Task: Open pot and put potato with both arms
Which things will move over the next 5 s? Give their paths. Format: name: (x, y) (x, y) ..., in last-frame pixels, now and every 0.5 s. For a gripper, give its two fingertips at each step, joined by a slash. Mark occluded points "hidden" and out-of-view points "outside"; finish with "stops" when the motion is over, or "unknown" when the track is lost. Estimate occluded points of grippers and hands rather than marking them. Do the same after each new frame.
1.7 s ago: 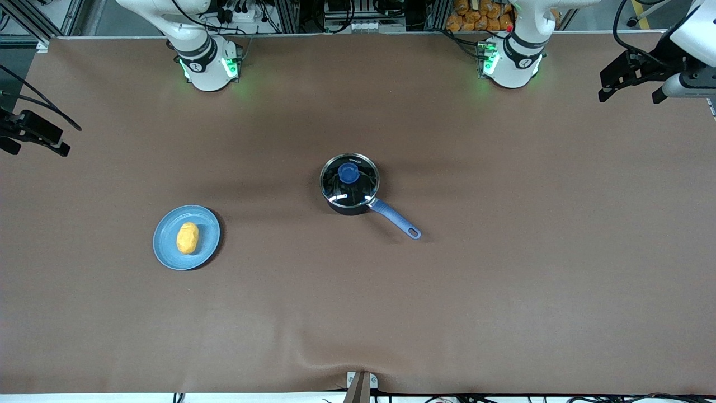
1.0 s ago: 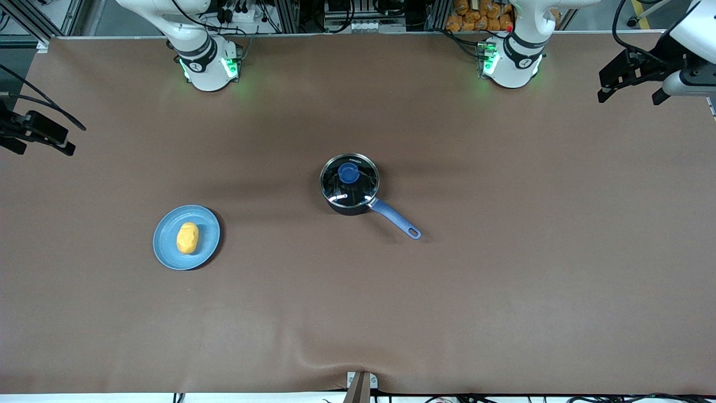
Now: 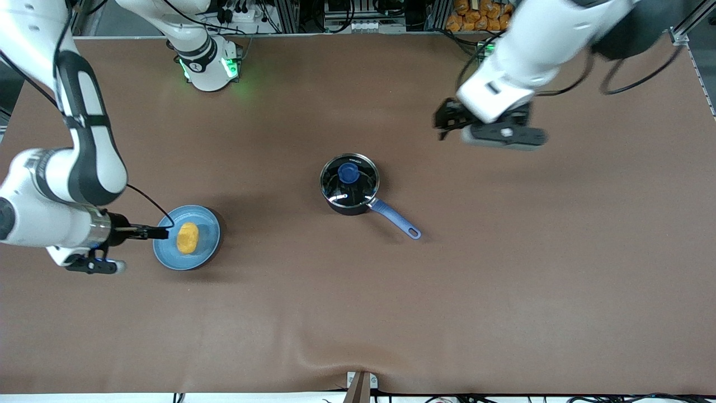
yellow potato: (188, 237) (188, 237) (188, 237) (188, 237) (192, 237) (204, 234) (217, 231) (238, 226) (277, 217) (315, 207) (332, 202)
glass lid with blue knob: (349, 180) (349, 180) (349, 180) (349, 180) (349, 180) (349, 180) (349, 180) (363, 183) (403, 190) (444, 197) (480, 212)
robot's left gripper: (442, 137)/(484, 141) (362, 144)/(399, 144) (335, 165)/(368, 159) (332, 171)/(362, 161) (336, 177)/(365, 168) (335, 178)/(363, 169) (336, 176)/(357, 169) (335, 179)/(354, 173) (352, 174)/(375, 168) (427, 187)/(451, 180) (499, 211)/(522, 204)
robot's right gripper: (136, 233)/(166, 235) (163, 242)/(189, 245) (171, 237)/(197, 240) (177, 237)/(196, 239) (177, 238)/(193, 240) (165, 239)/(183, 239) (204, 231)/(223, 229) (221, 224)/(241, 221) (247, 216)/(267, 213) (307, 203)/(326, 203) (336, 200)/(355, 199)

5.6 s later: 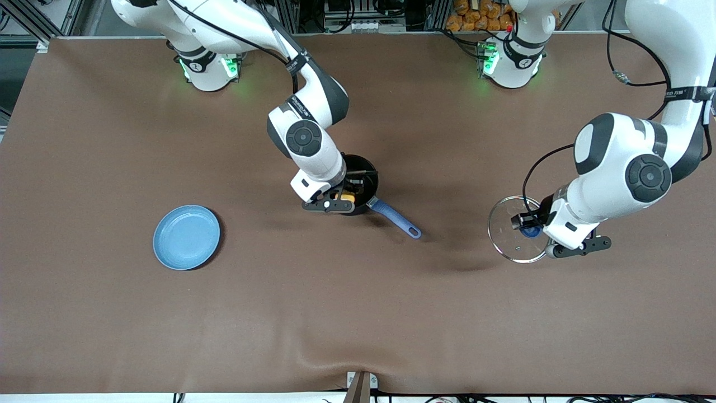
robot's left gripper: (515, 226)/(536, 222) (516, 228)/(536, 226) (511, 228)/(530, 226) (504, 224)/(522, 223) (504, 218)/(523, 218) (509, 221)/(539, 221) (547, 221)/(587, 216) (589, 196)/(634, 187) (606, 178)/(654, 169) (622, 165)/(672, 158) (620, 144)/(670, 137)
robot's right gripper: (336, 194)/(354, 194) (340, 187)/(358, 187) (344, 189)/(361, 189) (343, 191)/(360, 191) (339, 191)/(362, 192) (336, 192)/(364, 193) (320, 194)/(351, 197) (260, 203)/(294, 209) (161, 207)/(198, 213) (111, 165)/(151, 168) (101, 156)/(141, 160)

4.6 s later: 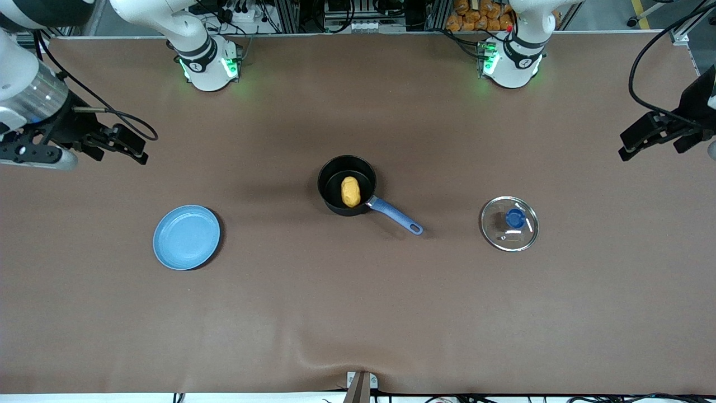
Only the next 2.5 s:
robot's left gripper: (624, 157)/(674, 149) (616, 140)/(666, 134) (605, 132)/(656, 127) (610, 129)/(659, 123) (608, 123)/(657, 117) (604, 122)/(649, 117)
robot's right gripper: (103, 157)/(144, 161) (95, 158)/(136, 162) (79, 158)/(120, 164) (86, 158)/(126, 164) (87, 156)/(127, 162) (88, 148)/(129, 154)

